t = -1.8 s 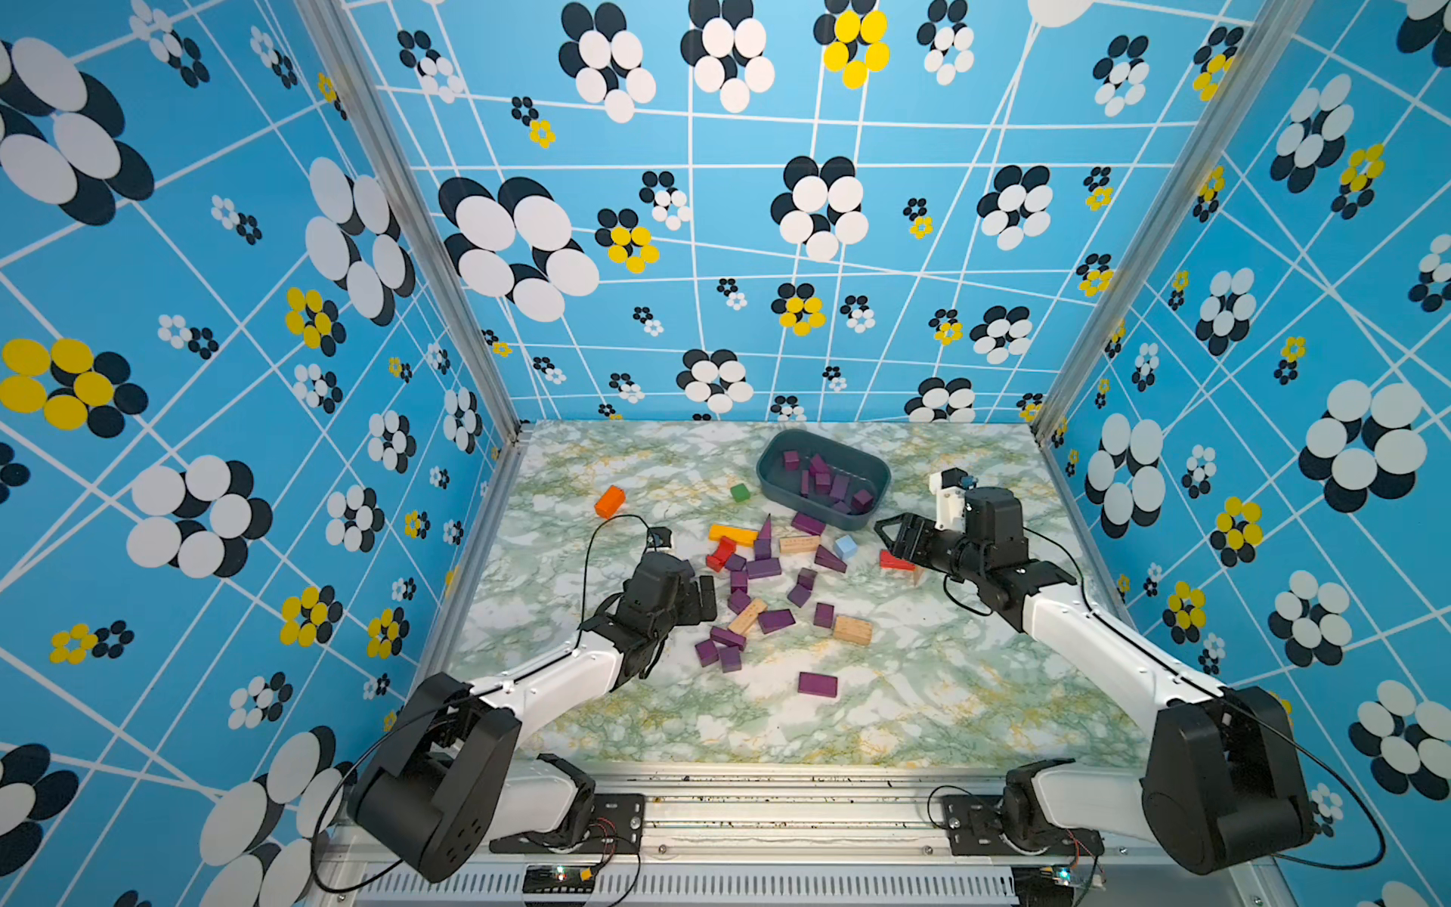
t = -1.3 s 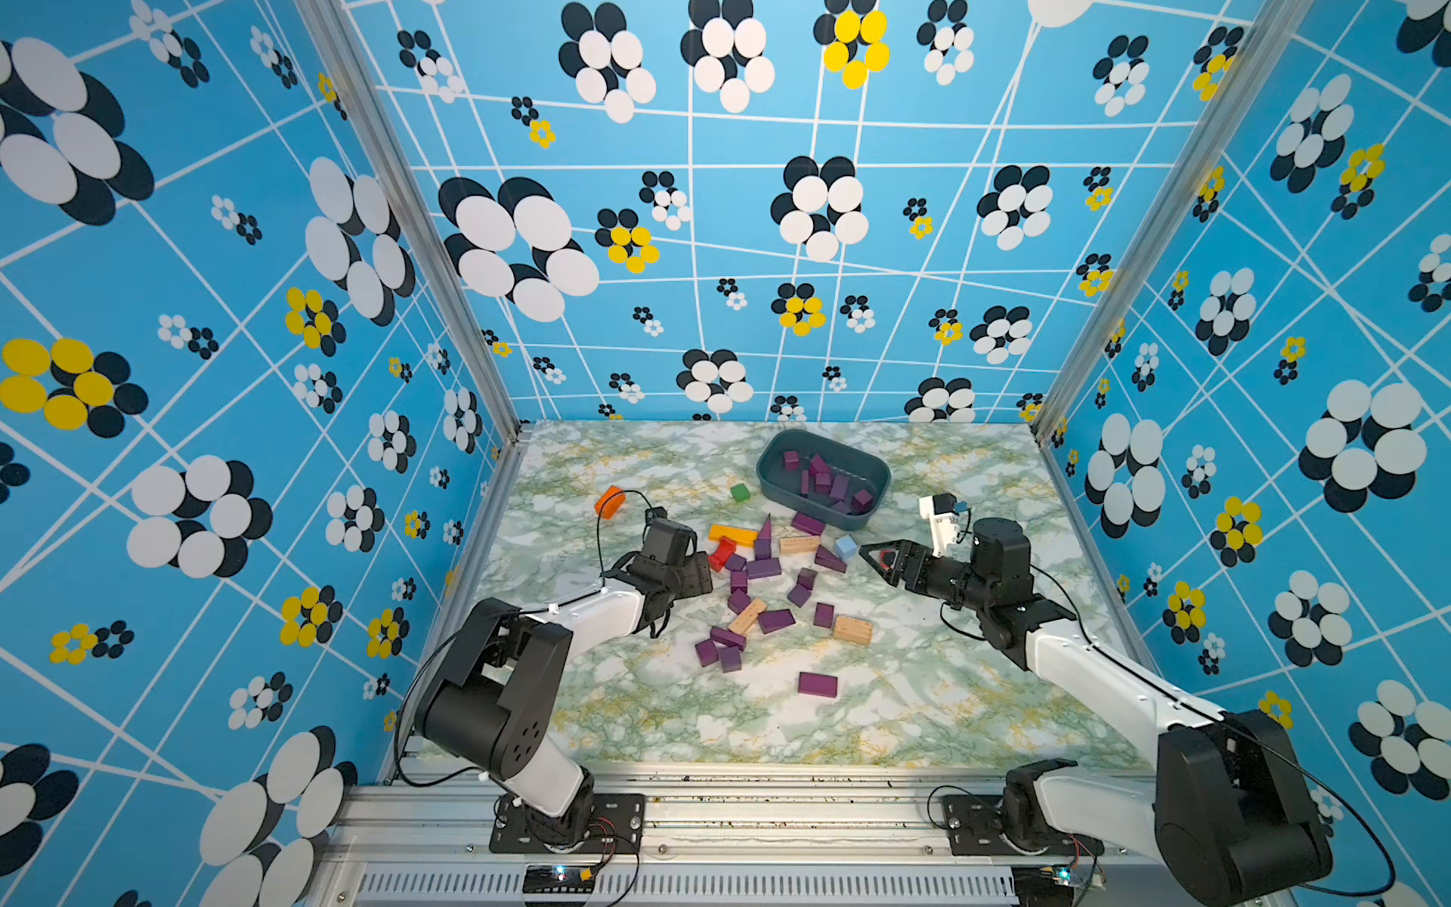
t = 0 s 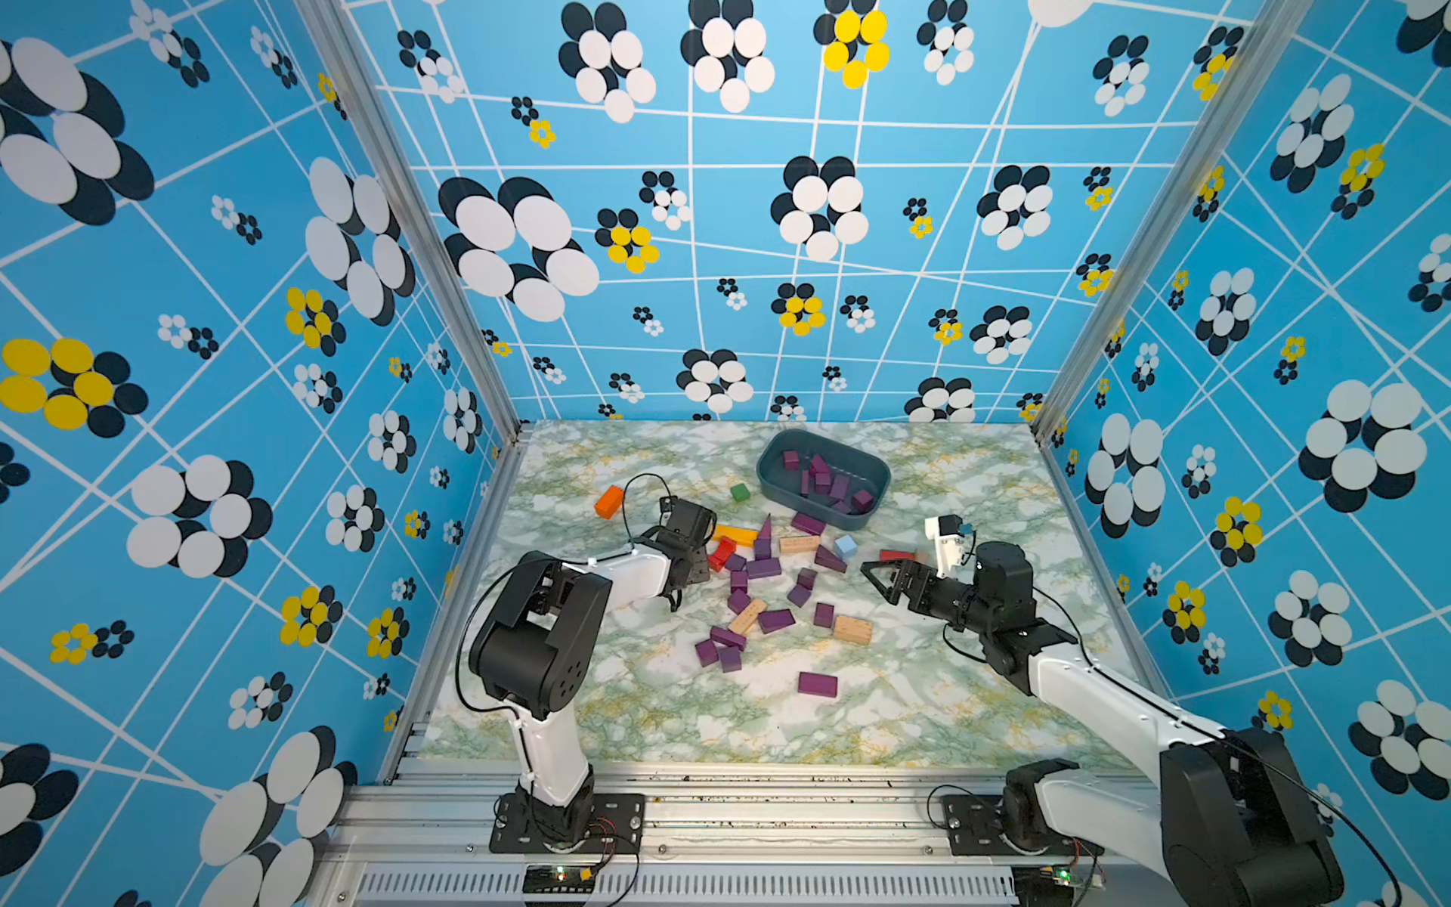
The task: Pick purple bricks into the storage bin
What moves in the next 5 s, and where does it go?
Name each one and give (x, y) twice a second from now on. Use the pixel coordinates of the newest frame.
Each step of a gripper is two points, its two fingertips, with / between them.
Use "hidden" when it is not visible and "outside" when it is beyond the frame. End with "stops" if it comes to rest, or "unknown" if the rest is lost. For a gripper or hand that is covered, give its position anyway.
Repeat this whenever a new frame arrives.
robot's left gripper: (673, 566)/(690, 563) (686, 545)/(704, 545) (756, 465)/(775, 467) (800, 446)/(817, 450) (788, 434)/(834, 448) (748, 463)/(801, 479) (694, 528)/(750, 548) (678, 581)/(731, 604) (683, 578)/(736, 598) (696, 580)/(746, 603) (706, 584)/(754, 610)
robot's right gripper: (863, 567)/(891, 577) (863, 570)/(891, 579) (870, 573)/(903, 584) (870, 580)/(905, 594) (869, 584)/(905, 599) (868, 583)/(903, 597) (867, 586)/(902, 600) (871, 575)/(910, 587) (844, 549)/(878, 556) (827, 548)/(847, 546) (818, 566)/(833, 560)

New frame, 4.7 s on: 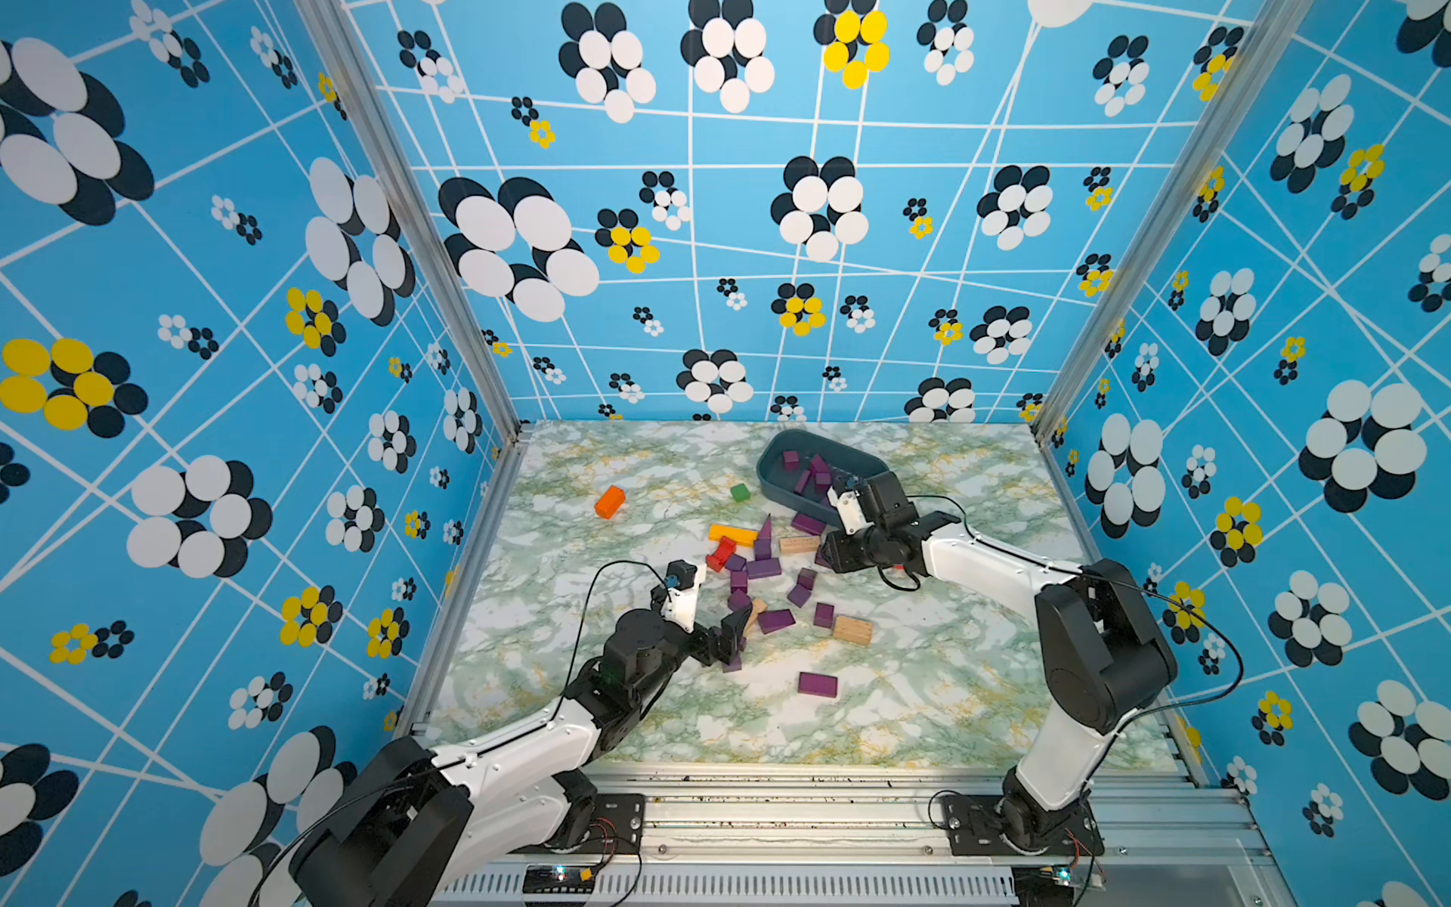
purple wedge brick: (830, 560) hidden hidden hidden hidden hidden hidden hidden hidden hidden (842, 480)
robot's right gripper: (823, 554)/(841, 550) (817, 569)/(831, 564) (821, 565)/(835, 559) (823, 550)/(837, 543) (822, 552)/(835, 544) (812, 559)/(827, 551) (813, 558)/(829, 549) (813, 558)/(824, 552) (807, 544)/(818, 540) (831, 470)/(842, 470) (843, 465)/(872, 468)

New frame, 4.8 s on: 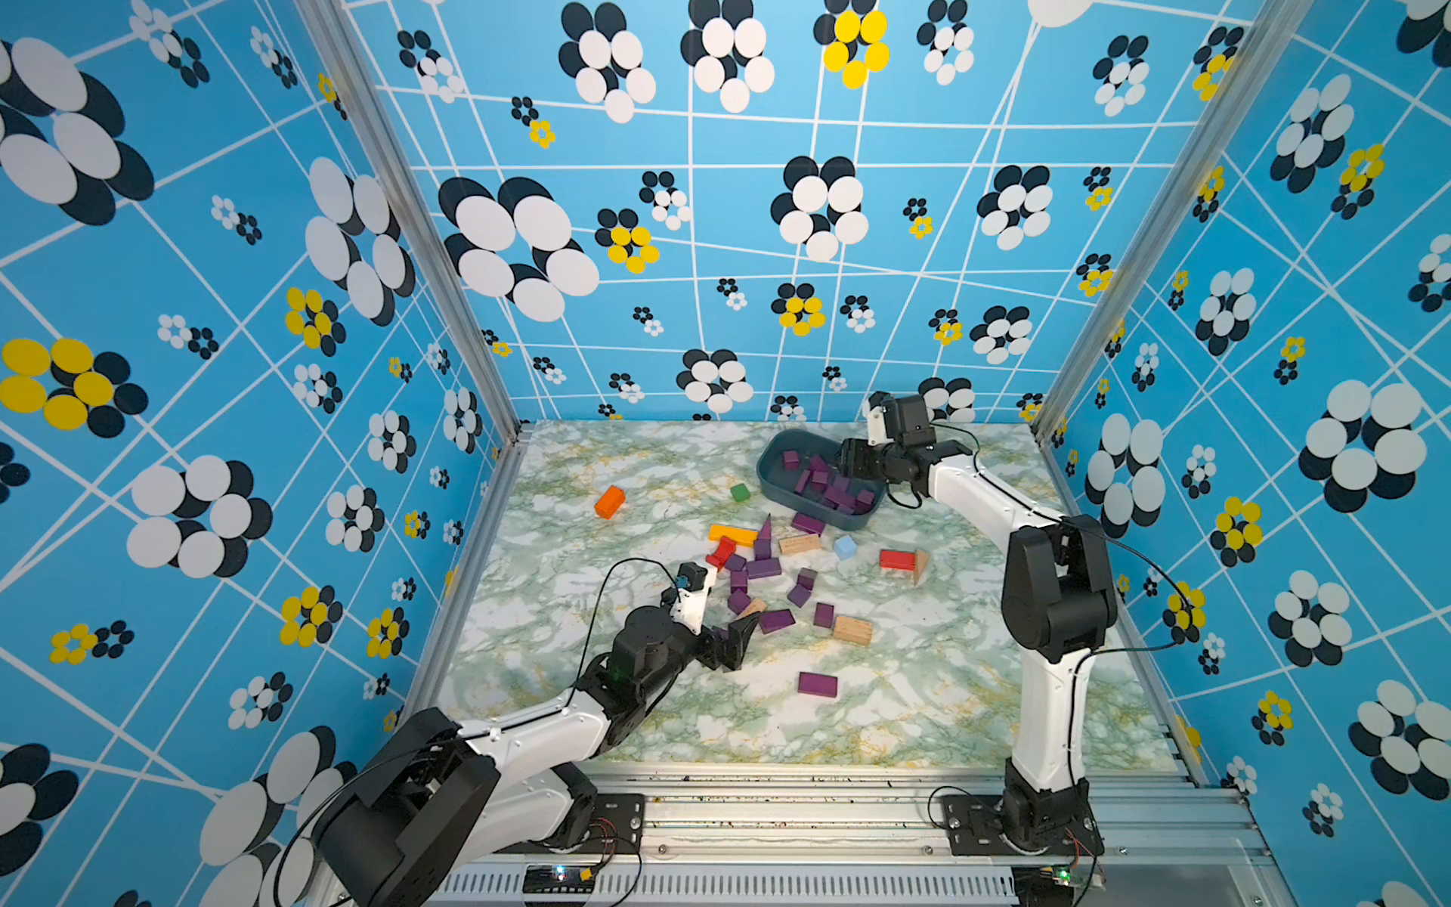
long yellow brick: (732, 535) (732, 535) (732, 535) hidden hidden hidden hidden hidden hidden (707, 503) (707, 503)
robot's left gripper: (712, 589)/(759, 615) (698, 589)/(748, 612) (695, 586)/(745, 610) (704, 563)/(757, 581) (713, 561)/(766, 573) (737, 549)/(782, 558) (750, 548)/(782, 555) (751, 546)/(775, 552) (751, 543)/(771, 549) (755, 539)/(771, 545) (761, 518)/(777, 524)
robot's right gripper: (835, 458)/(863, 461) (871, 488)/(908, 491) (909, 542)/(965, 541) (901, 591)/(953, 591) (888, 605)/(933, 608) (880, 619)/(920, 618) stops

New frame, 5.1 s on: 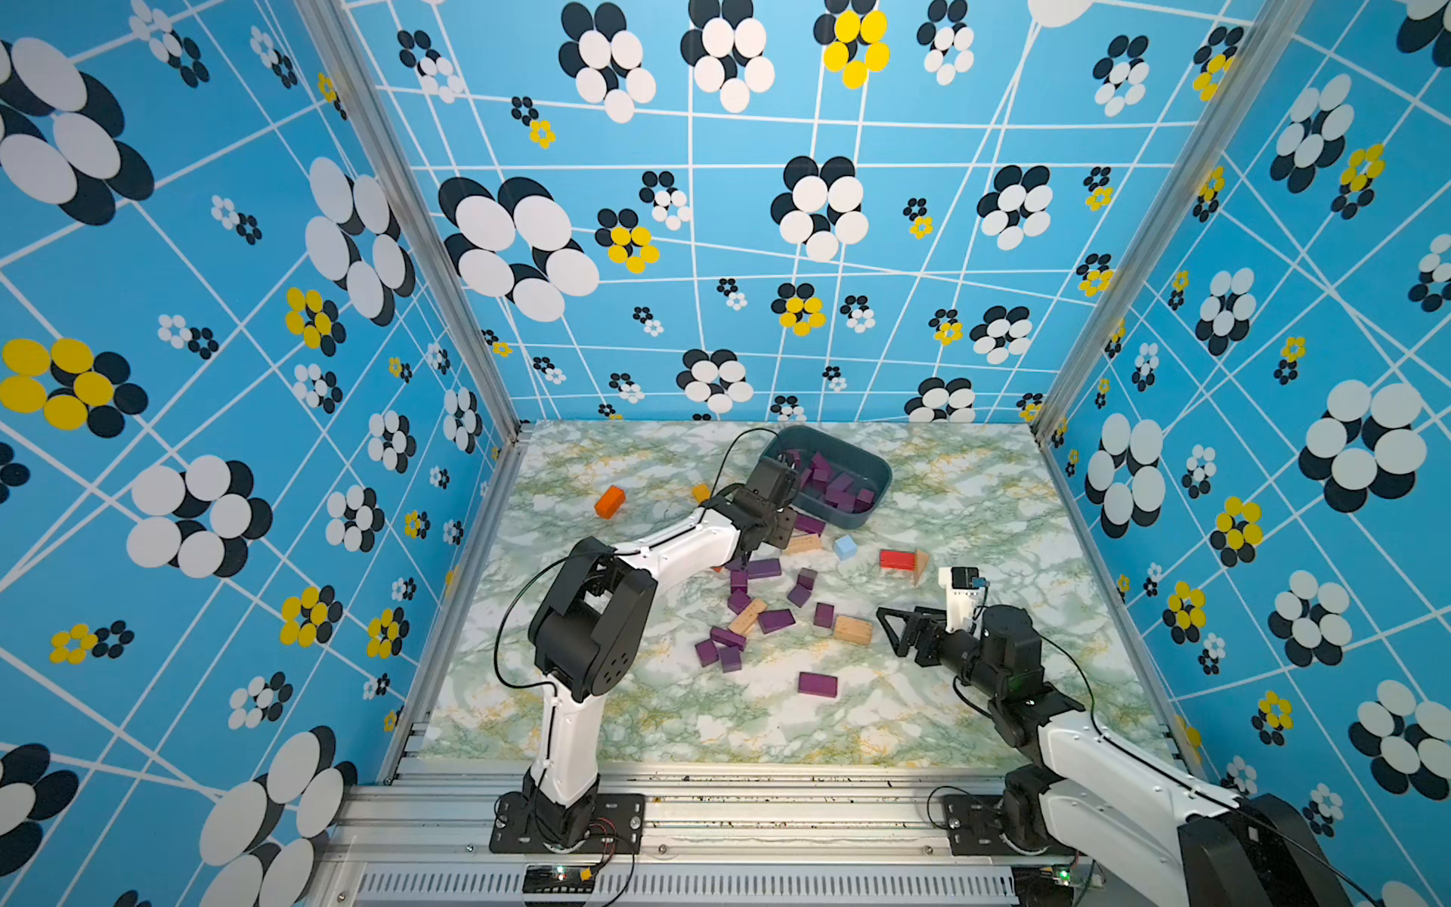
robot's left gripper: (765, 512)/(782, 518) (807, 451)/(823, 458) (794, 432)/(840, 452) (784, 457)/(837, 481) (723, 527)/(779, 555) (707, 570)/(759, 602) (705, 580)/(757, 612) stops
robot's right gripper: (879, 612)/(914, 611) (880, 611)/(916, 611) (885, 607)/(926, 610) (889, 612)/(928, 617) (890, 607)/(929, 610) (887, 614)/(928, 616) (881, 618)/(922, 620) (864, 613)/(899, 611) (831, 583)/(859, 576) (813, 597)/(840, 594) (808, 606)/(834, 604)

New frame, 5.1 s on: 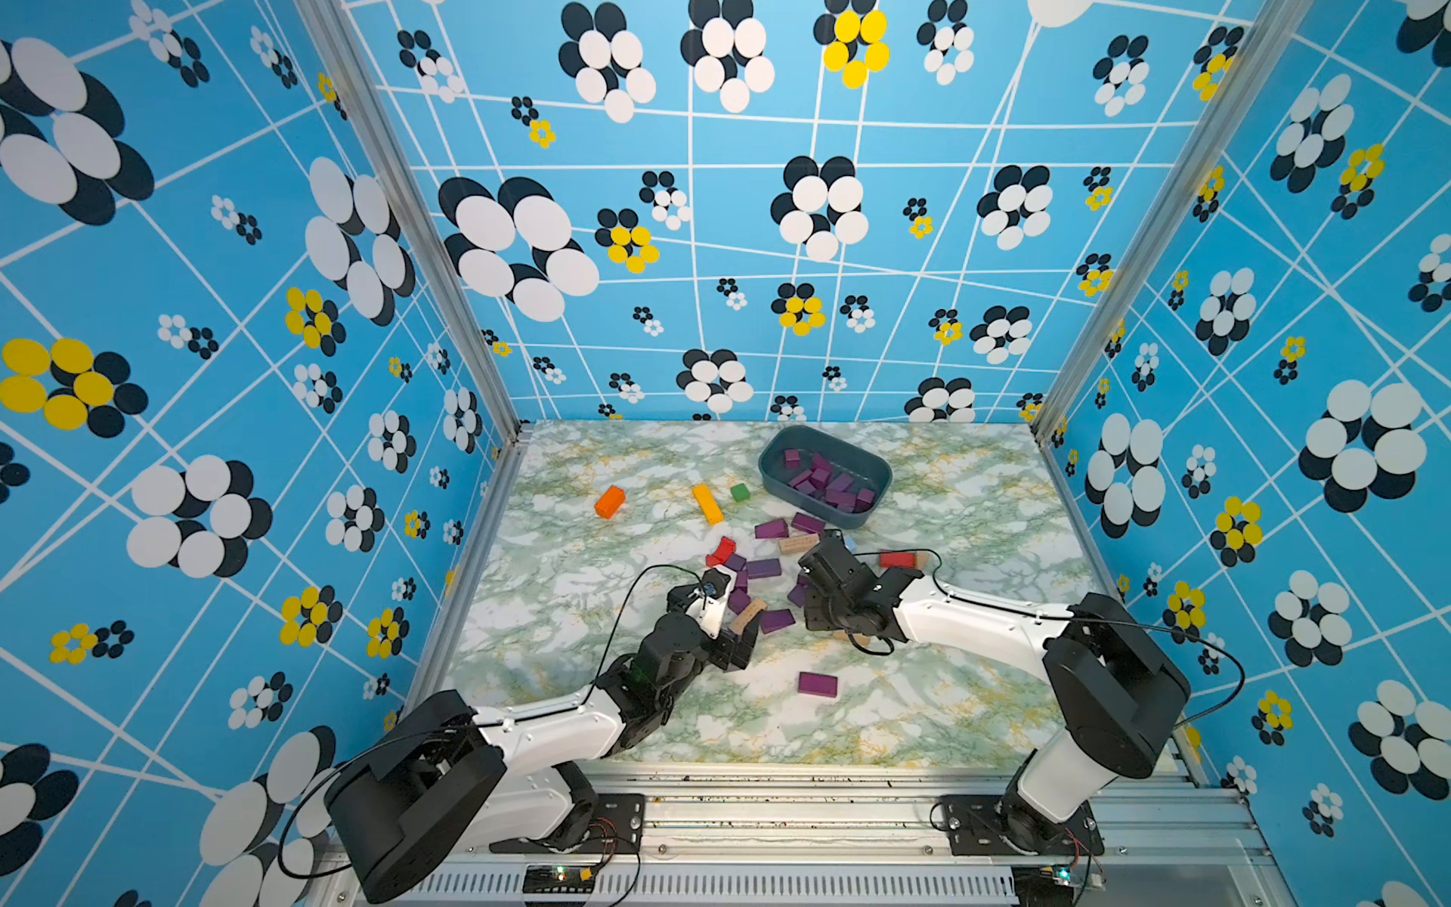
robot's right gripper: (807, 607)/(833, 605) (810, 608)/(833, 607) (815, 609)/(838, 609) (812, 612)/(834, 612) (811, 611)/(827, 611) (810, 578)/(828, 578) (818, 490)/(835, 490) (834, 455)/(854, 457) (836, 474)/(863, 475) (866, 545)/(897, 546) (870, 602)/(904, 602)

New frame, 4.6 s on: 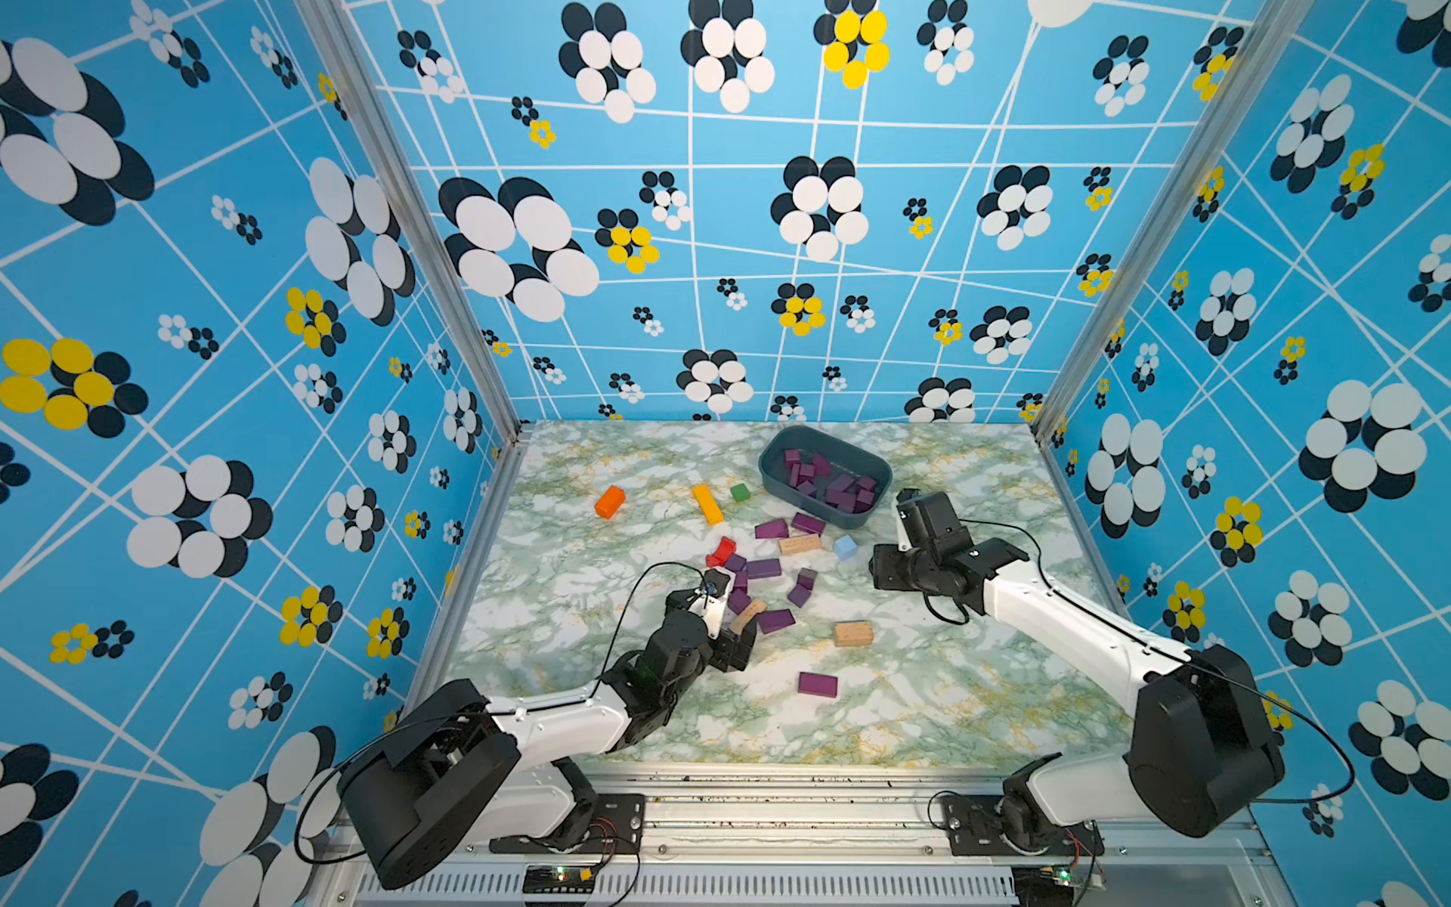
robot's left gripper: (705, 590)/(757, 616) (708, 571)/(760, 596) (749, 552)/(797, 576) (777, 561)/(824, 587) (789, 574)/(821, 591) (791, 572)/(816, 584) (797, 574)/(812, 581) (797, 574)/(812, 581) (811, 553)/(826, 560) (843, 480)/(859, 489) (840, 459)/(854, 467)
robot's right gripper: (871, 565)/(902, 566) (866, 598)/(902, 597) (860, 606)/(907, 598) stops

